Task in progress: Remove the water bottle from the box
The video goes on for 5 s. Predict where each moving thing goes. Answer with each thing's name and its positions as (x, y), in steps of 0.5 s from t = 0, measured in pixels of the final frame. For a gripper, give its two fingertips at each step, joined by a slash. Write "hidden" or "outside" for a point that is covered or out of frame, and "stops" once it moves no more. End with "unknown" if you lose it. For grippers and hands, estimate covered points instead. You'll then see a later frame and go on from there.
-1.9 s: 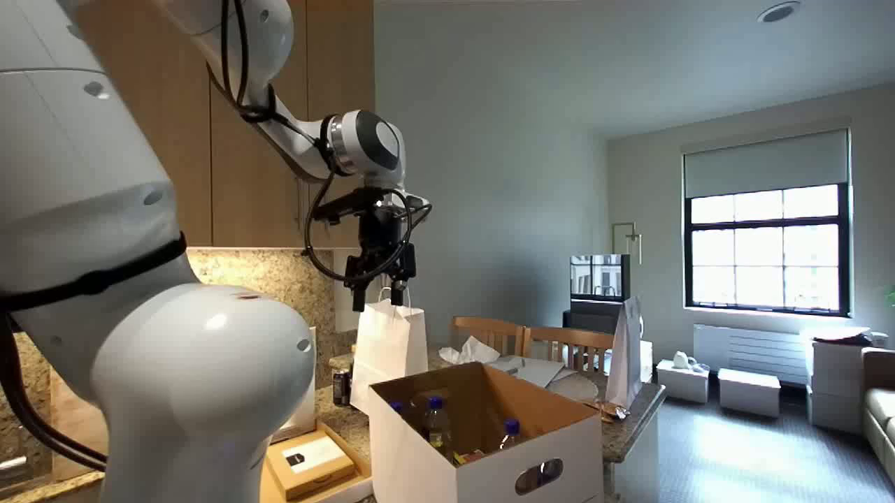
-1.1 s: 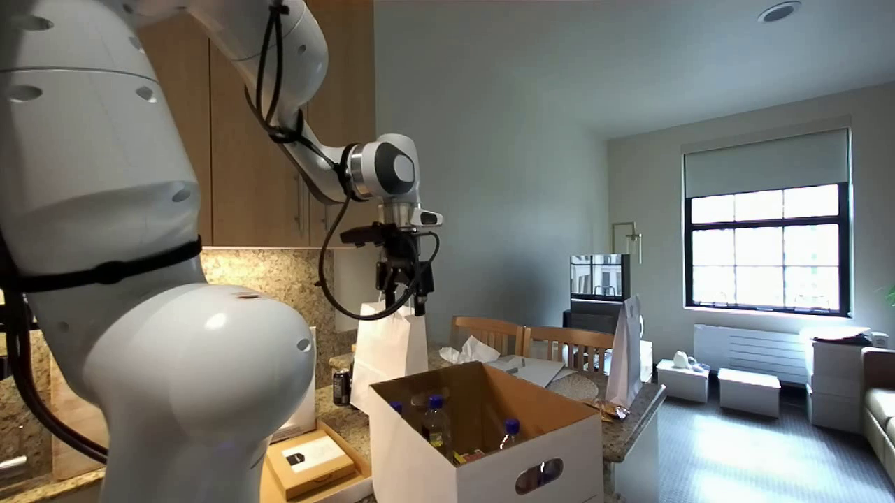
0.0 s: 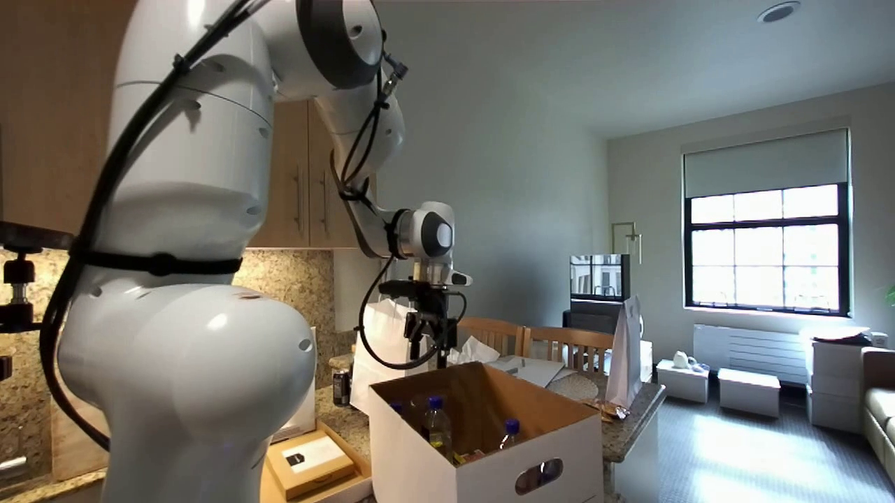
clear water bottle with blue cap: (438, 437) (438, 437) (440, 438) (442, 439) (441, 438) (441, 424) (426, 384) (377, 310) hidden hidden (302, 407)
gripper: (440, 368)/(415, 361) (435, 400)/(411, 391) (447, 419)/(424, 411) (438, 422)/(426, 418) (435, 421)/(426, 418) (437, 404)/(429, 401) (422, 348)/(412, 348) (378, 258)/(366, 261) (327, 266)/(313, 267) (307, 328)/(292, 329) (315, 380)/(301, 380)

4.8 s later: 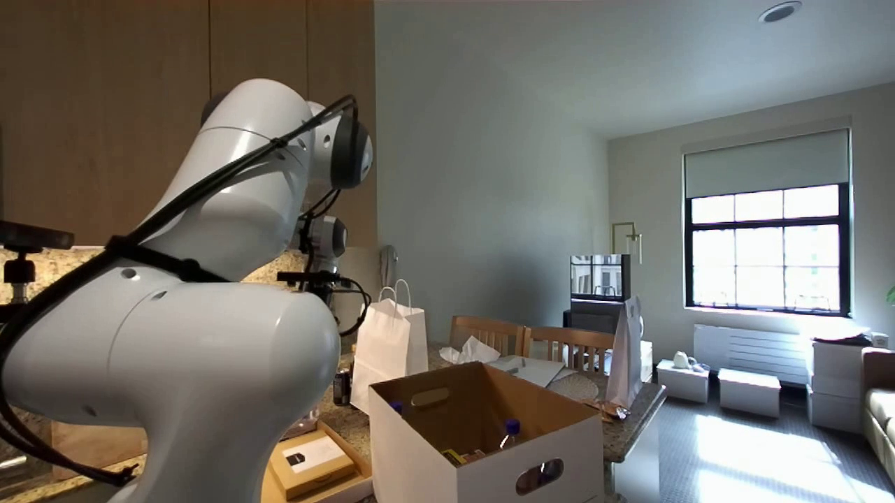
clear water bottle with blue cap: (301, 400) (304, 419) (308, 431) stops
gripper: (311, 360)/(297, 360) (315, 398)/(302, 397) (319, 401)/(304, 400) (330, 389)/(300, 389) (370, 321)/(340, 322) (433, 287)/(405, 286) (500, 297)/(474, 295) (557, 382)/(533, 369) (542, 390)/(529, 371) (494, 367)/(481, 352) (470, 382)/(457, 370)

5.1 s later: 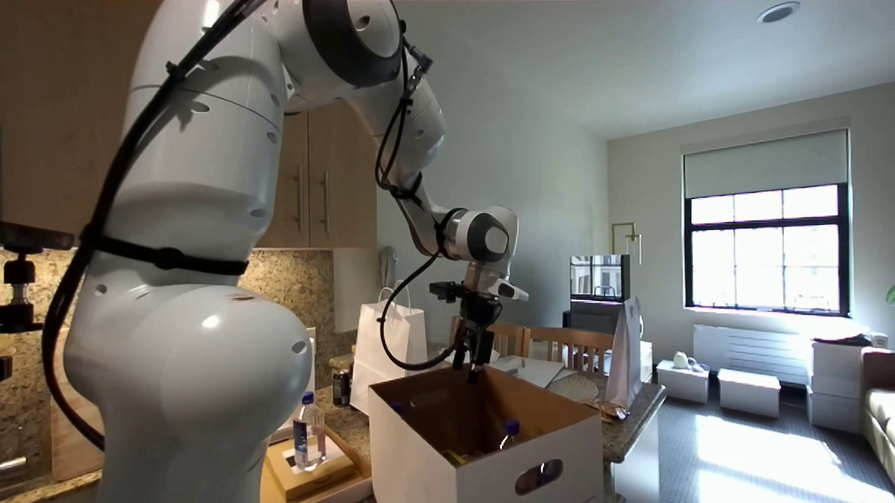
clear water bottle with blue cap: (510, 465) (510, 465) (510, 465) (510, 465) (510, 465) (510, 465) (509, 465) (502, 450) (476, 373) (429, 320) (362, 337)
gripper: (470, 383)/(457, 371) (477, 396)/(463, 384) (500, 431)/(482, 420) (514, 433)/(497, 418) (518, 439)/(508, 430) (524, 444)/(513, 434) (517, 441)/(511, 436) (514, 427)/(508, 422) (486, 346)/(482, 342) (434, 275)/(429, 275) (362, 306)/(354, 309)

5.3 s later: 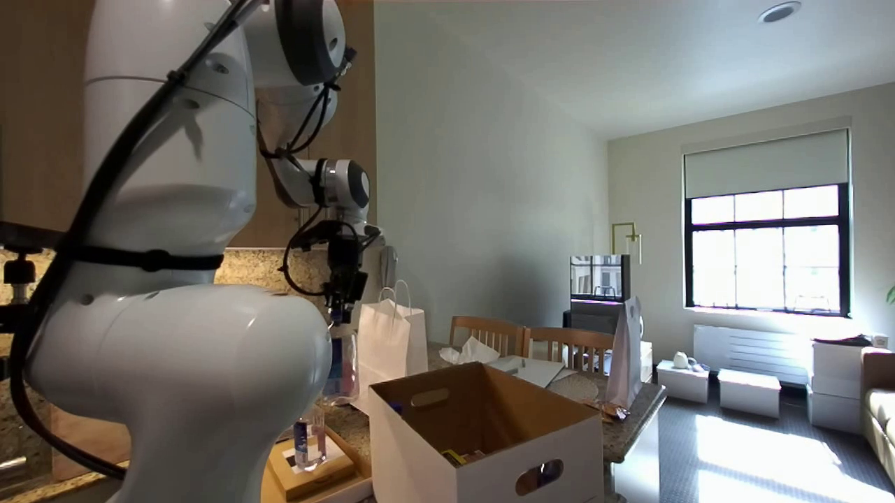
clear water bottle with blue cap: (340, 361) (312, 380) (291, 416) (294, 445) (312, 459) (324, 461) (327, 459) (338, 453) (346, 449) (351, 448) (354, 449)
gripper: (345, 323)/(336, 326) (317, 346)/(305, 347) (307, 384)/(295, 381) (313, 417)/(302, 412) (330, 435)/(319, 431) (342, 429)/(330, 427) (345, 428)/(332, 426) (354, 424)/(342, 422) (357, 421)/(345, 419) (362, 417)/(351, 416) (368, 416)/(349, 415)

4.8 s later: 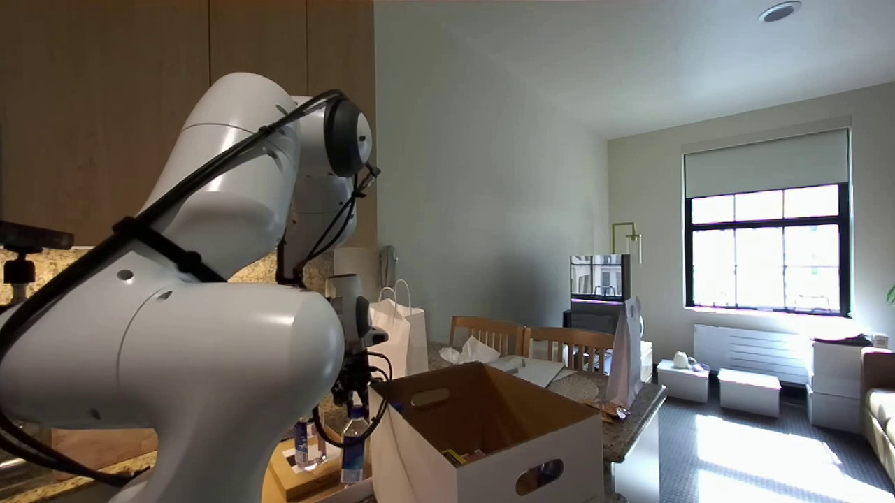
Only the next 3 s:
gripper: (365, 417)/(352, 416) (375, 410)/(347, 409) (378, 374)/(348, 378) (374, 291)/(346, 296) (432, 263)/(404, 267) (481, 268)/(454, 267) (490, 280)/(462, 279)

